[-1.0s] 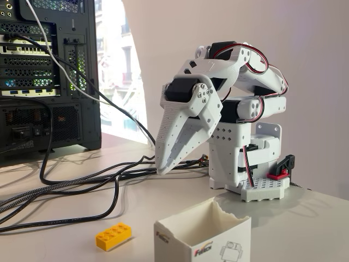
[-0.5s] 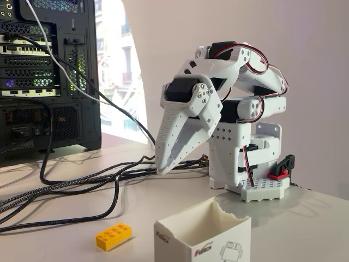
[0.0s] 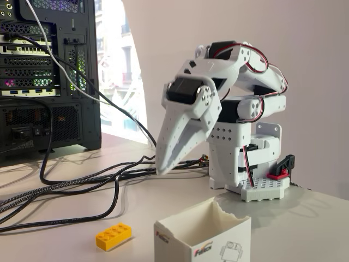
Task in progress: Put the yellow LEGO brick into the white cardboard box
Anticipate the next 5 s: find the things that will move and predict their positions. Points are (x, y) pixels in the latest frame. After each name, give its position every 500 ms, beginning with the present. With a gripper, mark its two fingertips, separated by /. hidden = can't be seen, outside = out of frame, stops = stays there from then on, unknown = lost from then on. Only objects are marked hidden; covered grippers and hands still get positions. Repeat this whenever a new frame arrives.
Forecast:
yellow LEGO brick: (113, 236) (113, 236) (113, 236) (113, 236) (113, 236) (113, 236) (113, 236) (115, 237) (120, 240) (123, 237) (127, 205)
gripper: (160, 171)/(160, 171) (147, 160)/(147, 160) (122, 177)/(120, 176) (118, 197)/(115, 197) (120, 203)/(101, 200) (125, 219)/(87, 206) (138, 239)/(103, 225) (142, 245)/(113, 233) (136, 247)/(115, 238) (136, 247)/(125, 242) (127, 199)/(112, 198)

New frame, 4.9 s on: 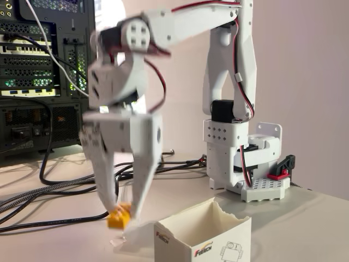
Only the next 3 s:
yellow LEGO brick: (120, 216) (153, 159) hidden hidden hidden hidden hidden
gripper: (130, 217)/(115, 215) (159, 165)/(141, 164) (202, 173)/(186, 172) (204, 176)/(177, 174) (172, 170)/(172, 170) (161, 188)/(161, 188) (165, 179)/(165, 179)

